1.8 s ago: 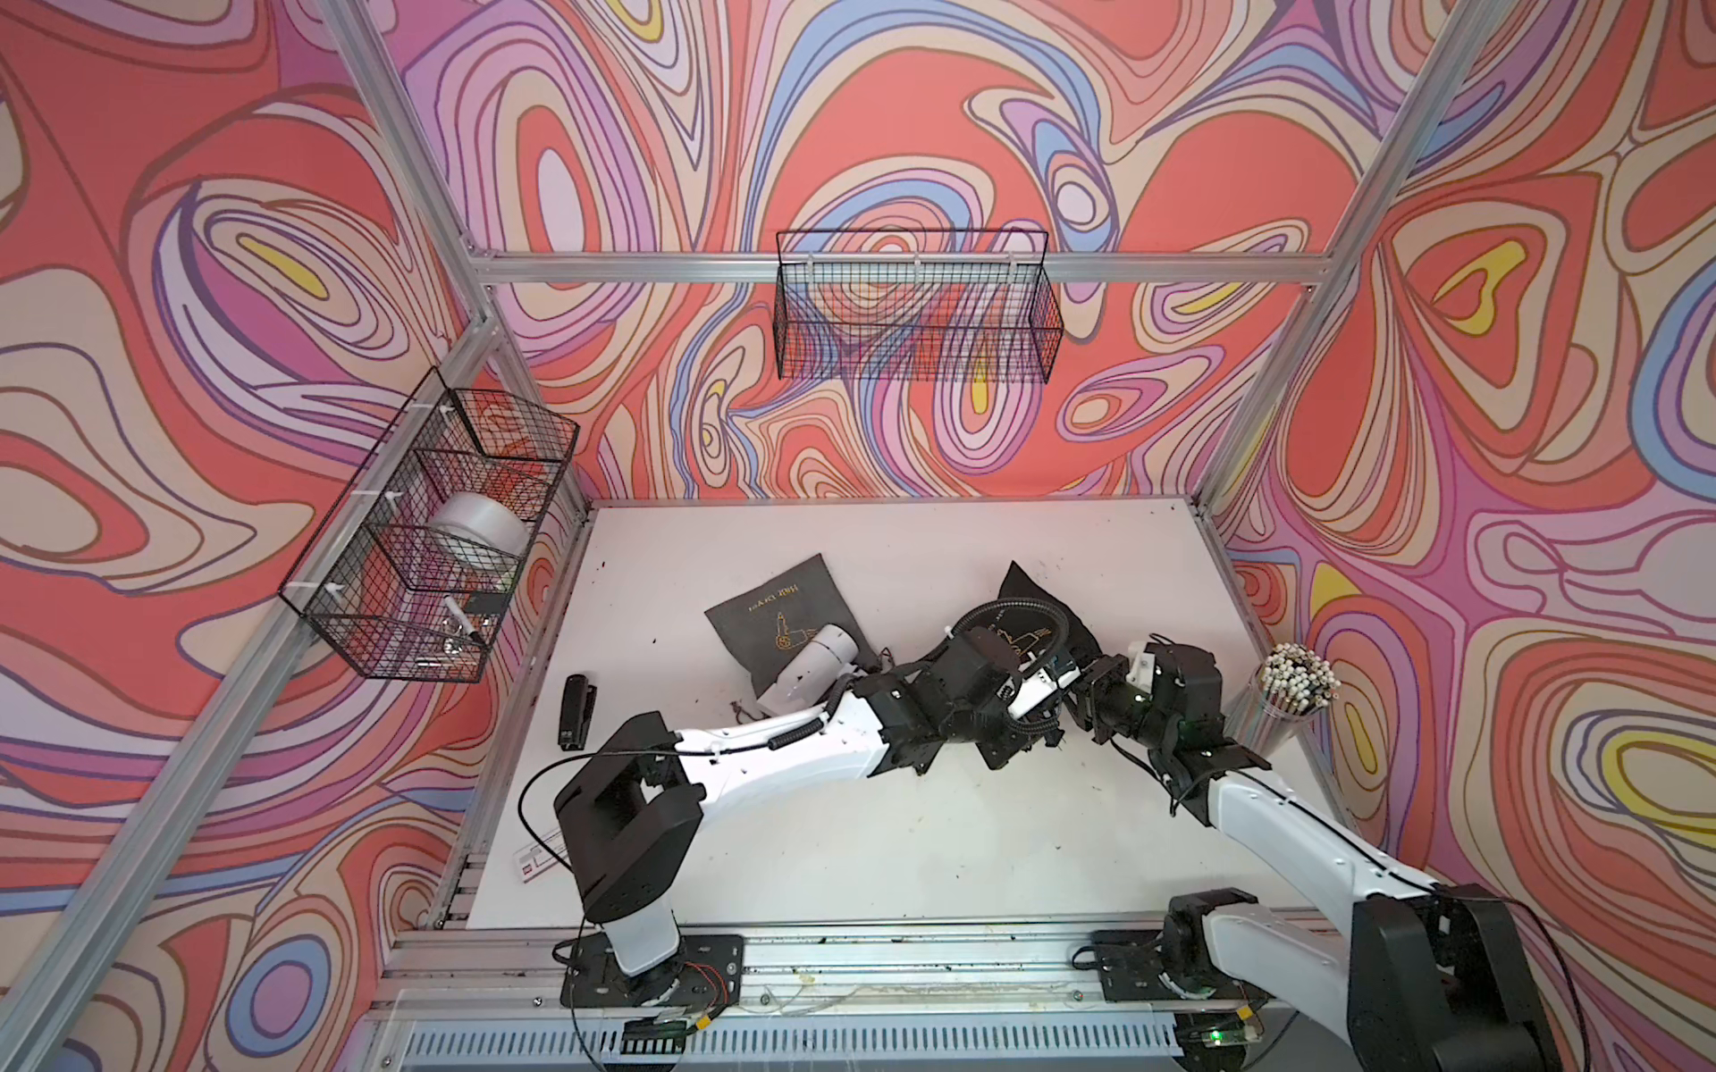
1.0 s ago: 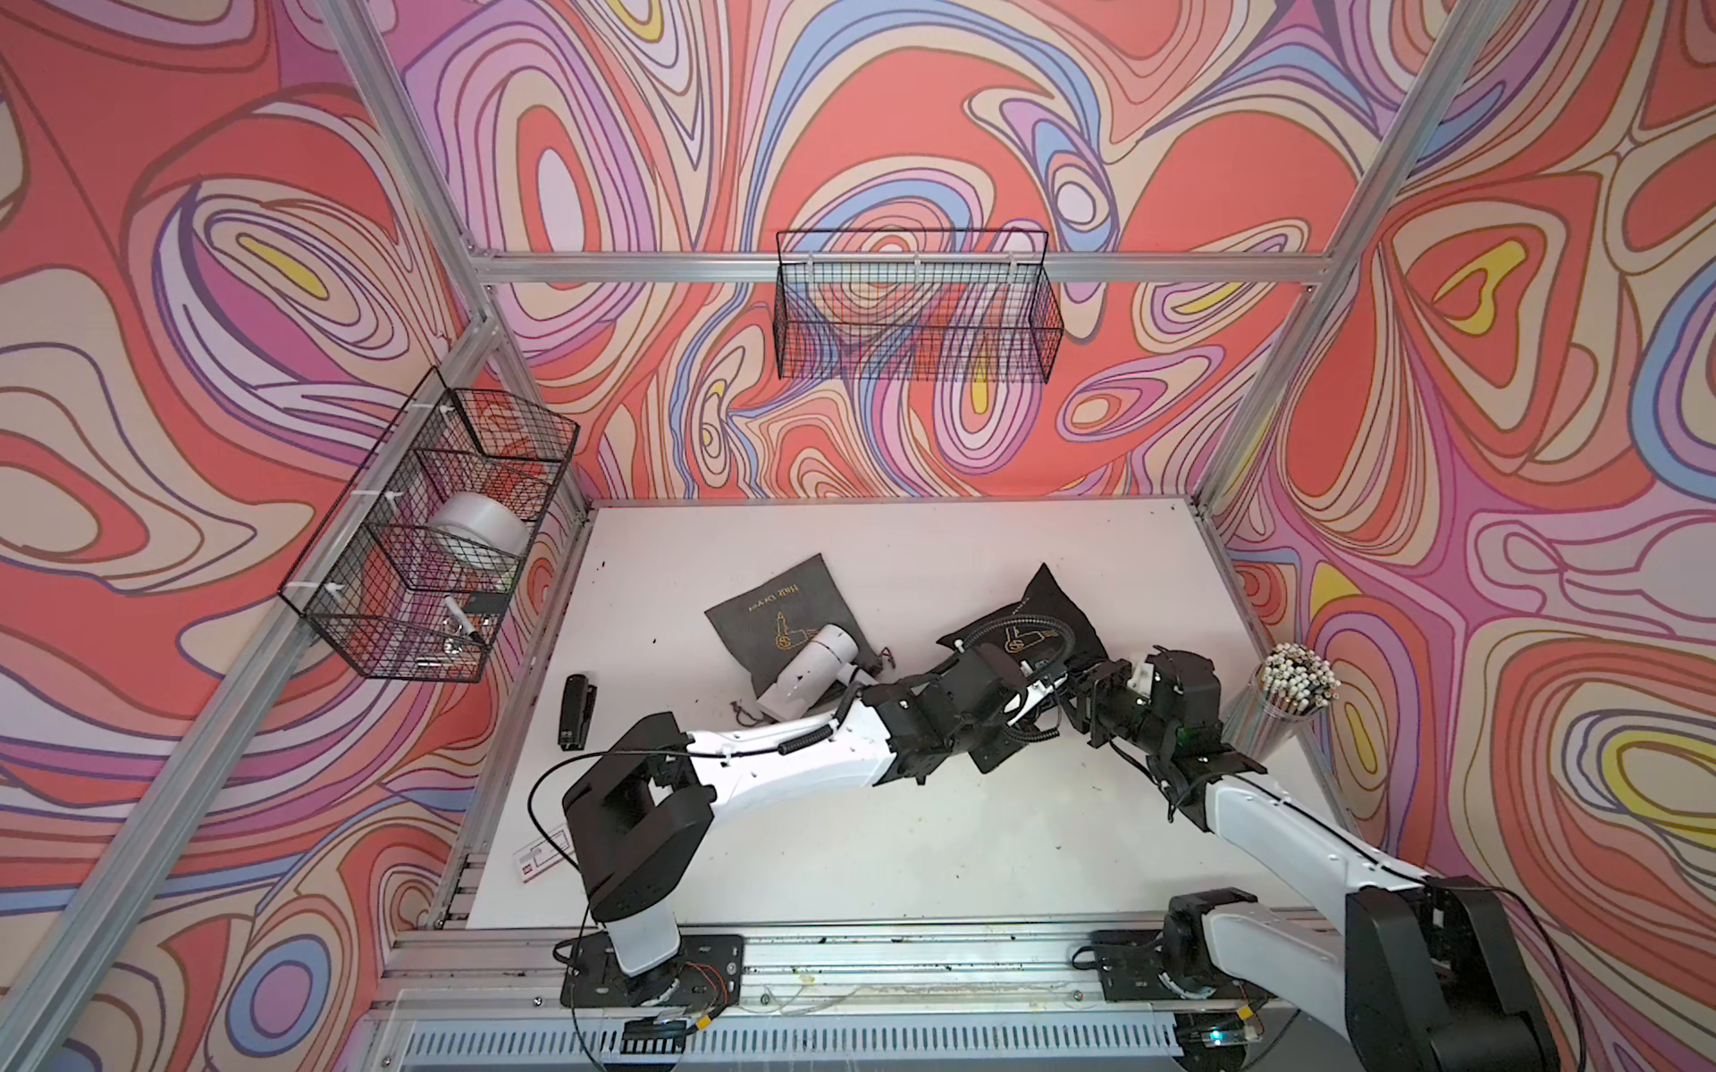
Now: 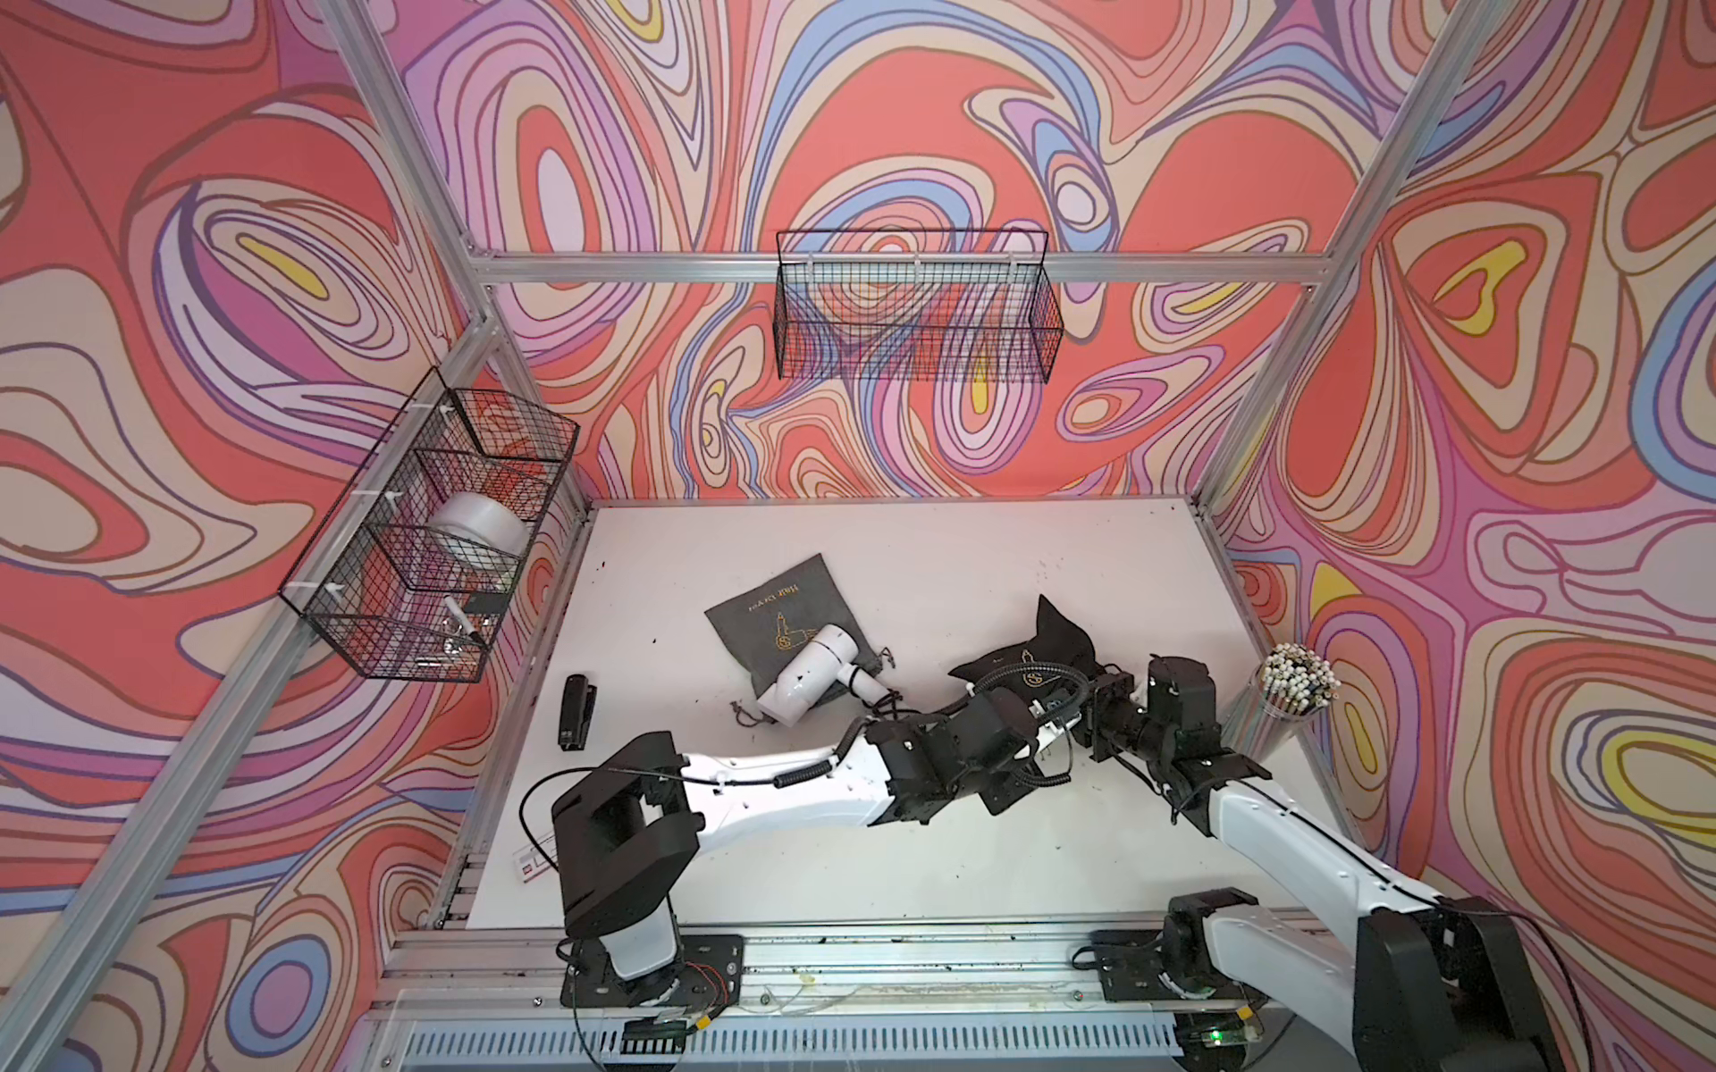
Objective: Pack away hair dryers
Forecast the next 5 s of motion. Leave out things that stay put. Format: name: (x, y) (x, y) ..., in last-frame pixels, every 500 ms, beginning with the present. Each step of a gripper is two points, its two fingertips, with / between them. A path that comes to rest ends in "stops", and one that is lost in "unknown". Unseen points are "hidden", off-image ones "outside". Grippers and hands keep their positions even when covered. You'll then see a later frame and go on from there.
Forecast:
robot's left gripper: (1031, 752)/(1032, 753) (1047, 759)/(1048, 760) (1034, 762)/(1034, 763) (1029, 765)/(1029, 766) (1026, 768)/(1026, 769) (1037, 774)/(1037, 776) (1045, 762)/(1046, 763) (1037, 750)/(1038, 751) (1031, 731)/(1032, 732) (1014, 713)/(1015, 714) (1006, 708)/(1007, 709)
robot's right gripper: (1057, 678)/(1058, 699) (1062, 682)/(1063, 703) (1068, 687)/(1066, 709) (1069, 690)/(1066, 712) (1065, 690)/(1061, 712) (1062, 687)/(1058, 709) (1051, 674)/(1048, 695) (1047, 664)/(1045, 685) (1029, 669)/(1031, 698) (1025, 669)/(1031, 711) (1046, 698)/(1058, 735)

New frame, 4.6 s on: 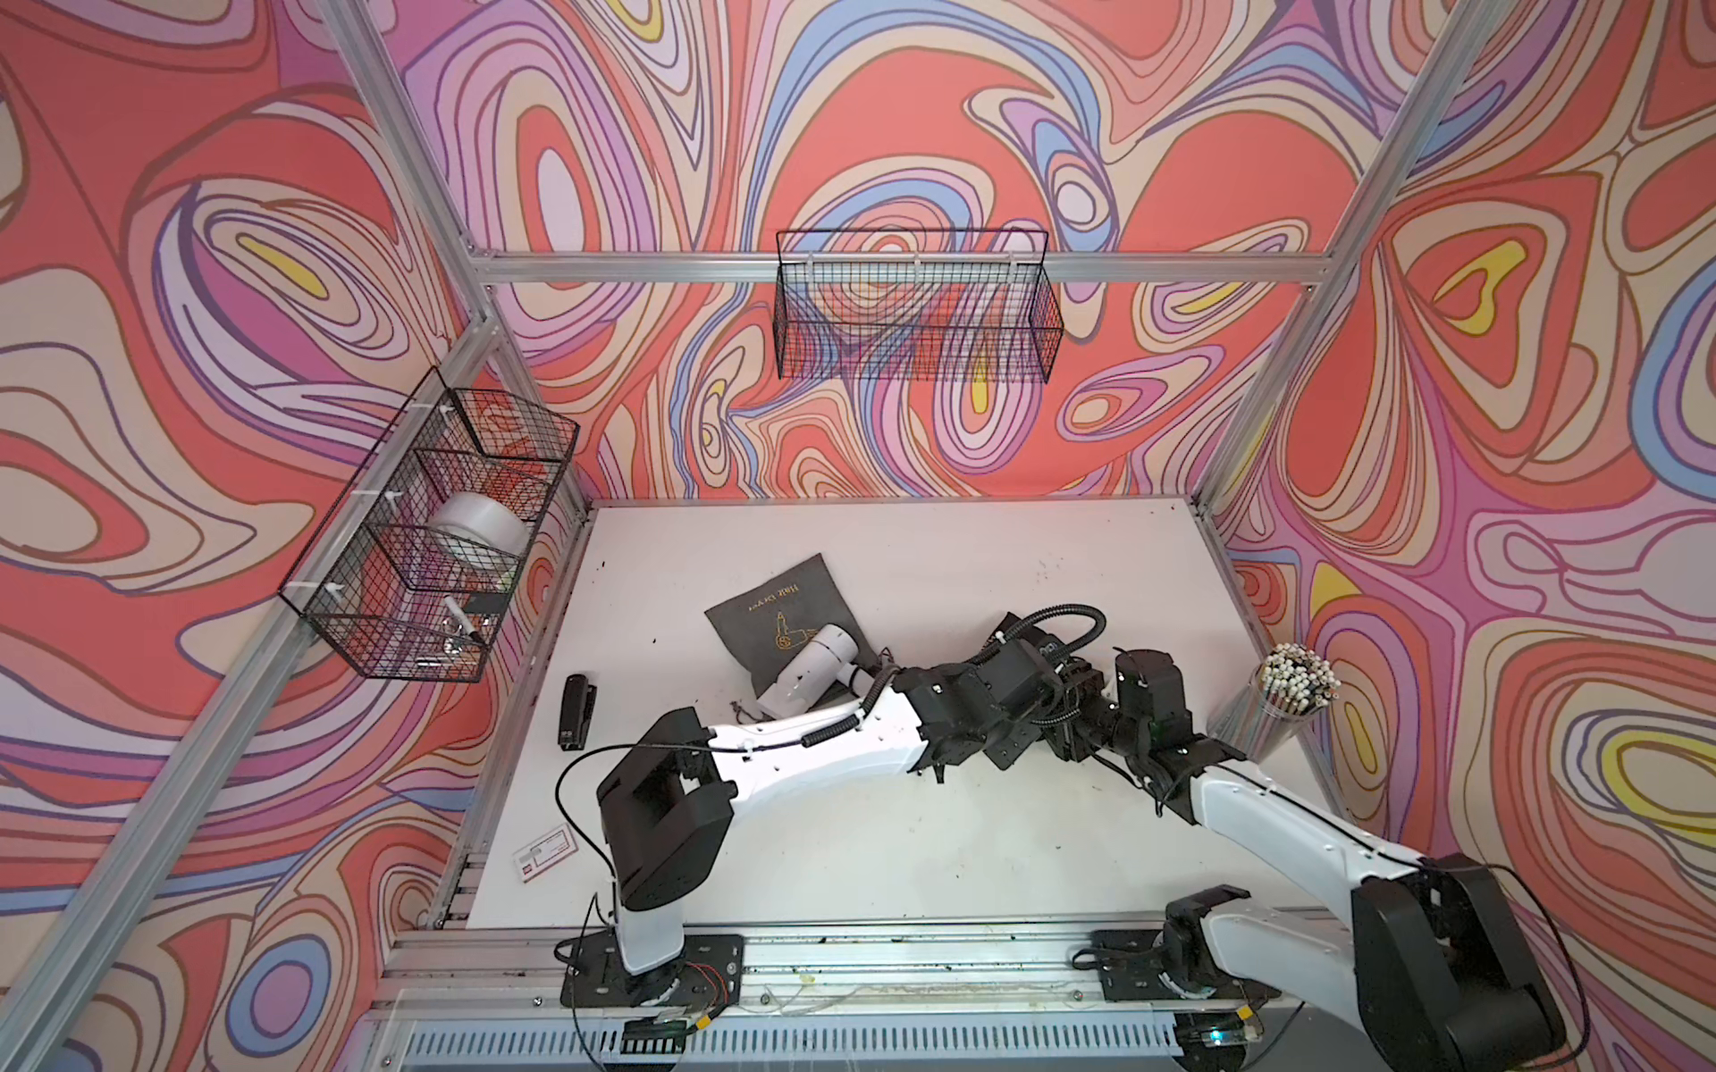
robot's left gripper: (1012, 711)/(1013, 712) (1001, 714)/(1001, 715) (990, 729)/(990, 730) (994, 729)/(994, 730) (1002, 732)/(1003, 733) (1003, 728)/(1004, 729) (1016, 749)/(1016, 750) (1021, 756)/(1022, 757) (1025, 762)/(1025, 763) (1020, 766)/(1021, 767) (994, 751)/(1023, 808)
robot's right gripper: (1026, 673)/(1033, 716) (1056, 694)/(1068, 729) (1098, 679)/(1109, 718) (1087, 718)/(1097, 753) (1085, 727)/(1088, 763) (1098, 734)/(1092, 771) (1114, 722)/(1099, 764) (1121, 711)/(1104, 751) (1115, 707)/(1103, 731) (1111, 721)/(1110, 723) (1124, 711)/(1124, 712)

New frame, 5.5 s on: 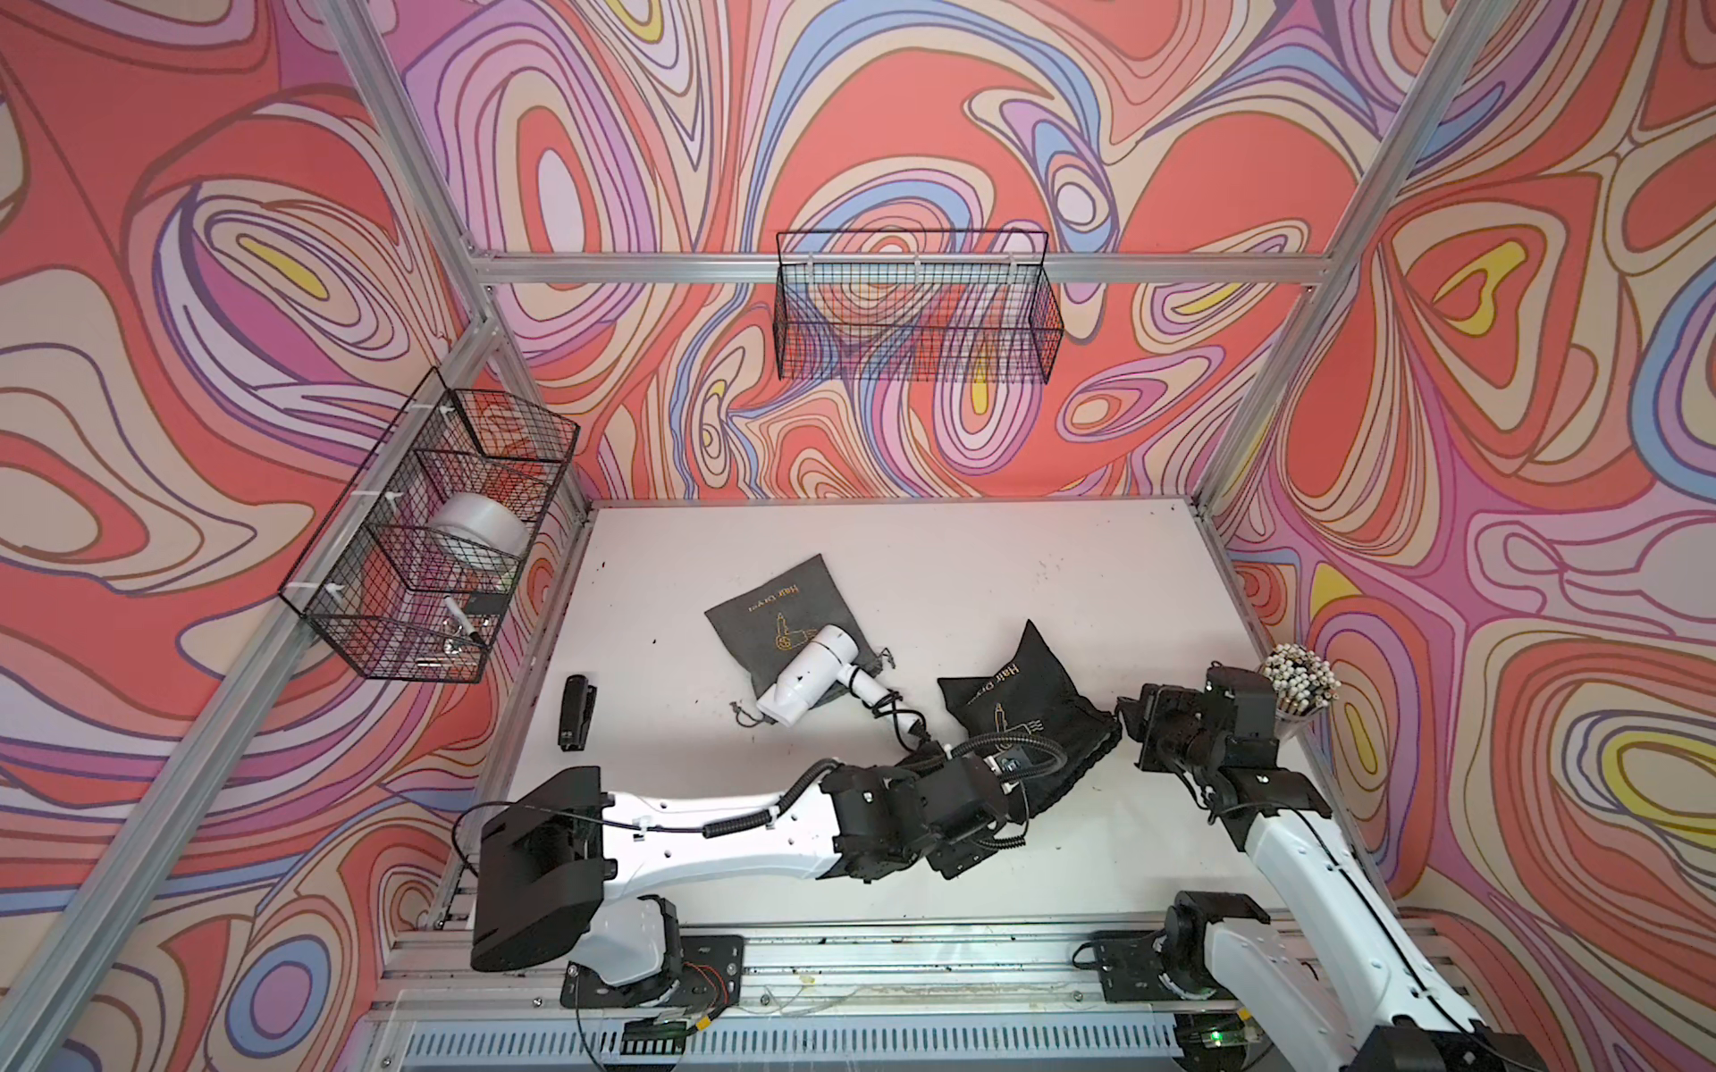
robot's left gripper: (947, 764)/(983, 827) (972, 809)/(991, 850) (987, 796)/(1007, 835) (1008, 804)/(1016, 819) (985, 811)/(985, 811) (987, 803)/(999, 825) (1011, 797)/(1026, 821) (1001, 779)/(1026, 814) (1007, 772)/(1026, 798) (998, 782)/(999, 783) (961, 762)/(962, 763)
robot's right gripper: (1122, 700)/(1122, 701) (1124, 697)/(1124, 699) (1125, 696)/(1125, 698) (1126, 697)/(1126, 698) (1126, 691)/(1125, 692) (1125, 689)/(1124, 690) (1124, 689)/(1124, 690) (1123, 688)/(1123, 689) (1122, 688)/(1122, 689) (1122, 683)/(1122, 684) (1125, 649)/(1125, 651)

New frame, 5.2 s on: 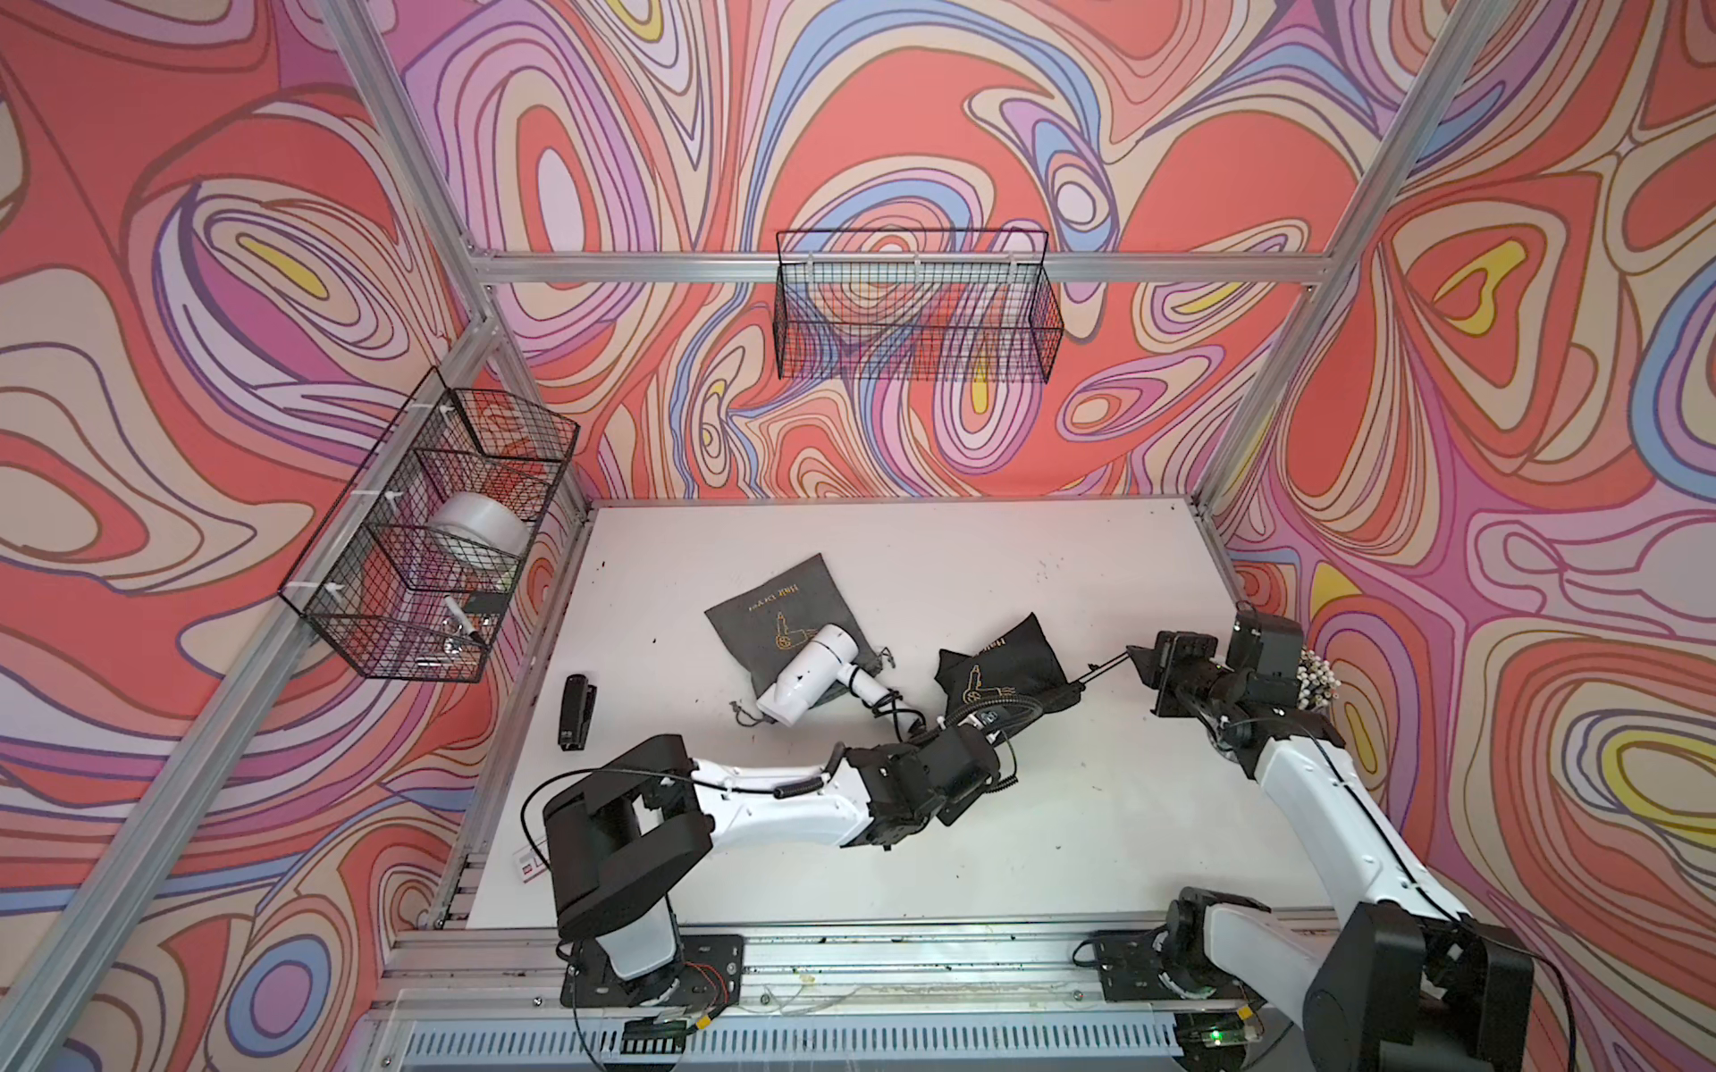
filled black drawstring bag: (1008, 678) (998, 670) (1005, 666) (1035, 665) (1055, 665) (1050, 663) (1047, 661) (1046, 659) (1043, 659) (1026, 643) (1005, 626)
robot's left gripper: (956, 754)/(957, 755) (942, 716)/(943, 717) (961, 725)/(962, 726) (953, 734)/(986, 766) (982, 746)/(1012, 778) (1040, 752)/(1067, 782) (1066, 757)/(1093, 782) (1084, 745)/(1105, 763) (1086, 757)/(1086, 757) (972, 761)/(973, 761) (888, 681)/(888, 681)
robot's right gripper: (1132, 648)/(1132, 650) (1146, 625)/(1145, 626) (1146, 609)/(1146, 610) (1126, 587)/(1126, 589) (1123, 586)/(1123, 587) (1121, 586)/(1121, 587) (1119, 586)/(1119, 587) (1115, 586)/(1115, 587) (1116, 586)/(1116, 587) (1133, 561)/(1133, 562) (1147, 552)/(1147, 553)

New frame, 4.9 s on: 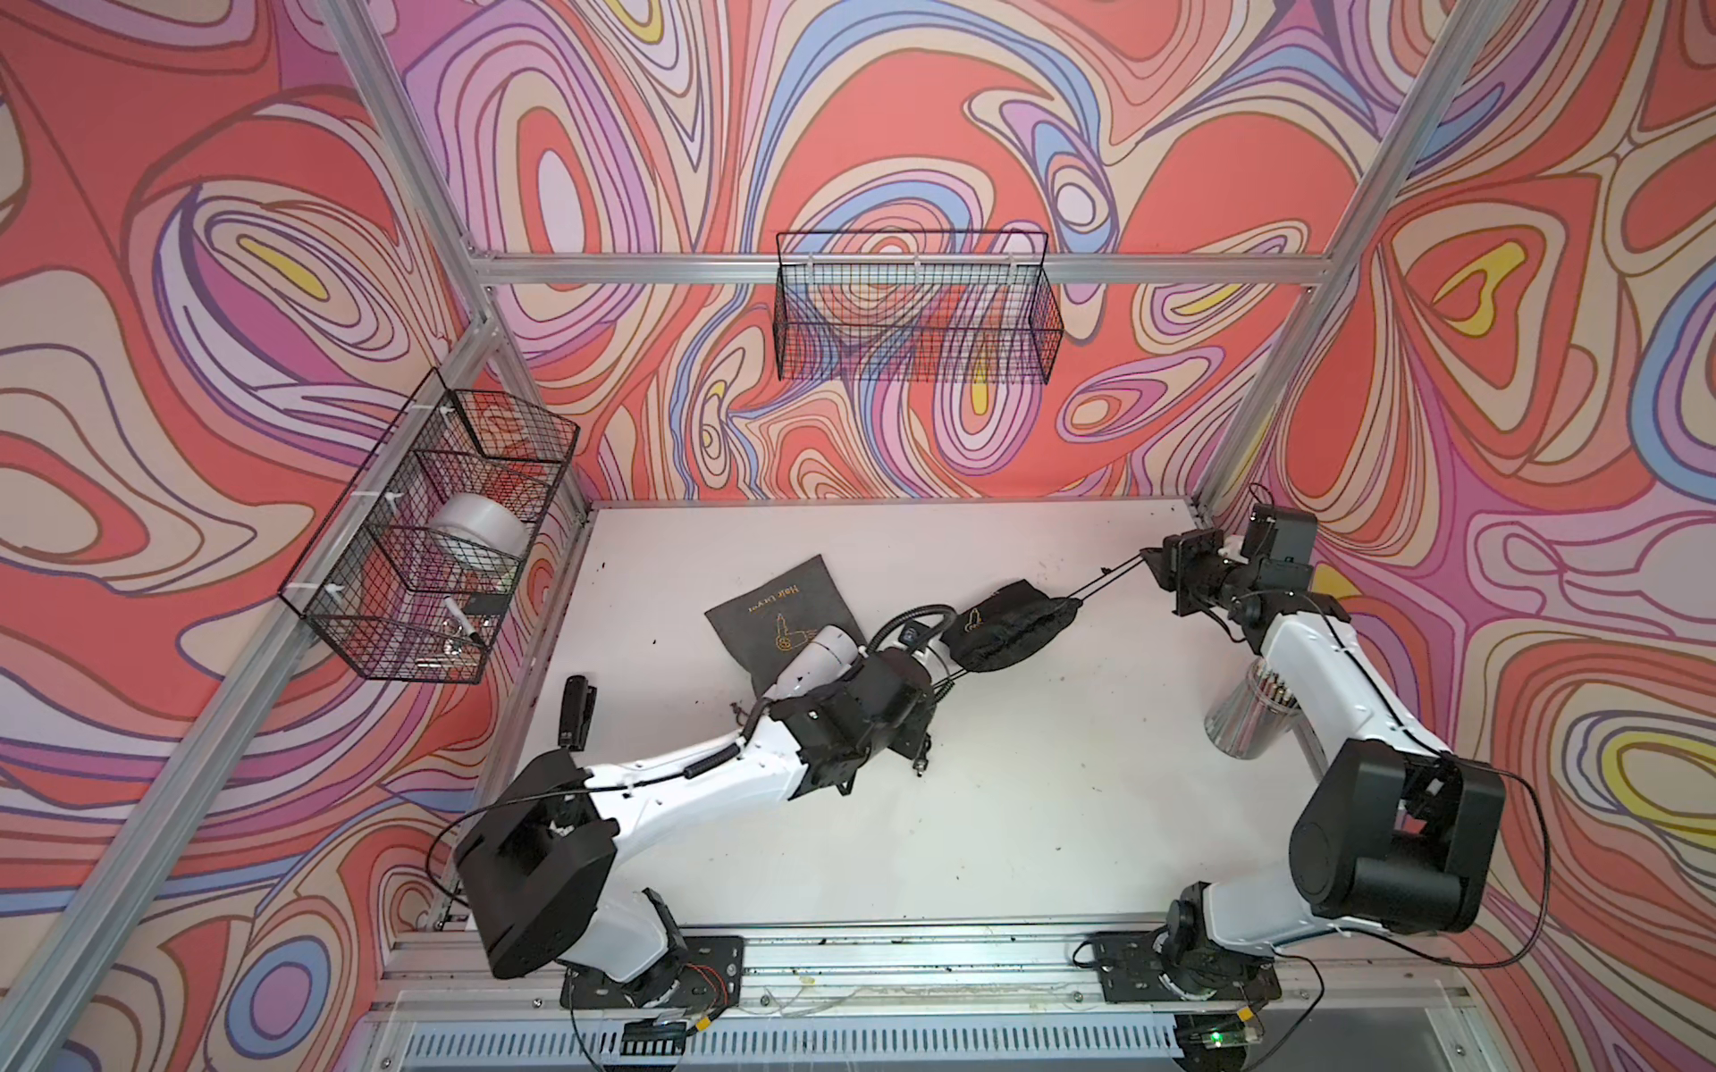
filled black drawstring bag: (1008, 627) (1009, 629) (1048, 644) (1091, 657) (1091, 657) (1091, 657) (1091, 657) (1091, 657) (1077, 657) (1057, 658) (1038, 664)
robot's left gripper: (913, 696)/(913, 696) (795, 655)/(796, 655) (740, 663)/(740, 663) (848, 672)/(852, 674) (893, 698)/(930, 717) (895, 700)/(952, 729) (855, 692)/(920, 721) (832, 694)/(898, 721) (823, 710)/(889, 737) (816, 716)/(882, 741) (867, 738)/(924, 769)
robot's right gripper: (1146, 550)/(1146, 551) (1148, 564)/(1148, 565) (1176, 569)/(1176, 570) (1147, 566)/(1147, 568) (1143, 542)/(1154, 587) (1131, 524)/(1158, 563) (1106, 571)/(1151, 594) (1106, 629)/(1154, 658) (1097, 646)/(1141, 678) (1047, 661)/(1072, 694) (1038, 625)/(1064, 668)

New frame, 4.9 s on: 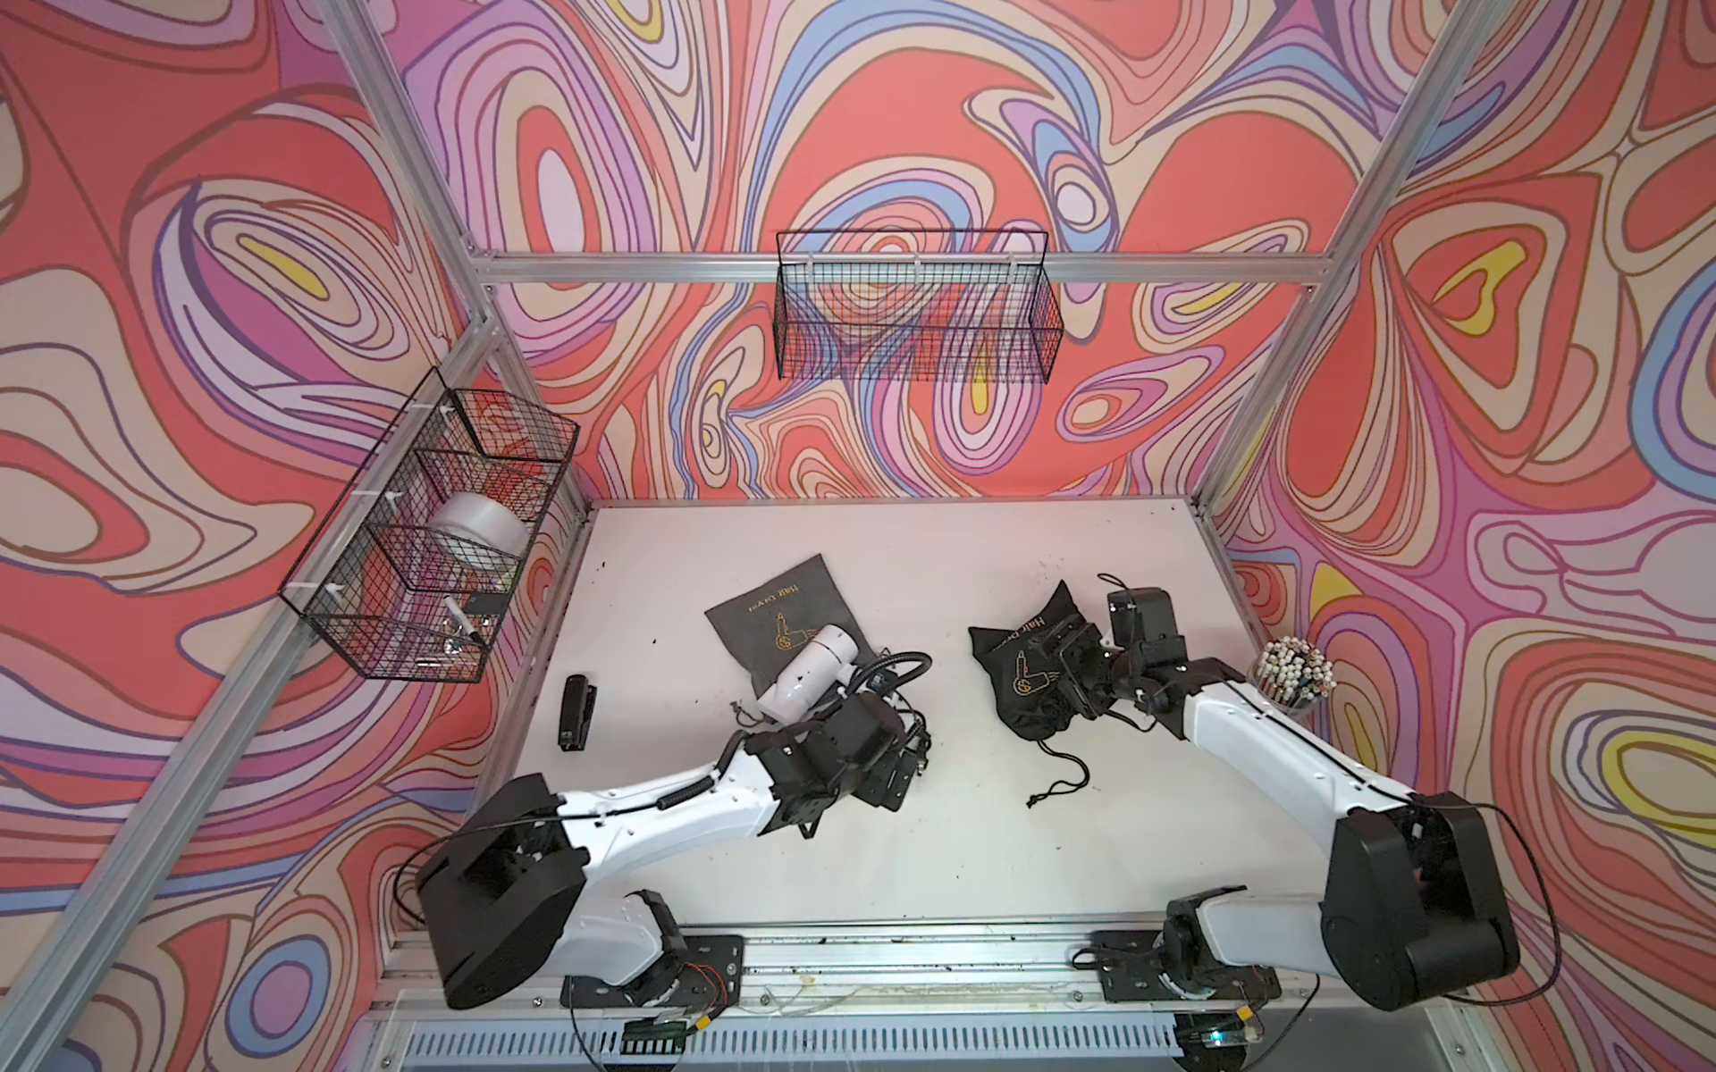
robot's left gripper: (848, 734)/(907, 764) (973, 750)/(1025, 782) (1025, 777)/(1076, 811) (1039, 781)/(1051, 789) (1011, 784)/(1011, 784) (972, 779)/(972, 780) (968, 773)/(969, 773) (973, 759)/(974, 759) (954, 736)/(955, 737) (888, 707)/(888, 707) (852, 704)/(853, 704)
robot's right gripper: (1032, 641)/(1058, 683) (1121, 618)/(1143, 667) (1106, 644)/(1127, 689) (1102, 663)/(1115, 695) (1104, 666)/(1117, 700) (1107, 658)/(1122, 697) (1115, 645)/(1127, 685) (1105, 650)/(1117, 679) (1106, 658)/(1106, 659) (1117, 654)/(1117, 655) (1134, 646)/(1134, 647)

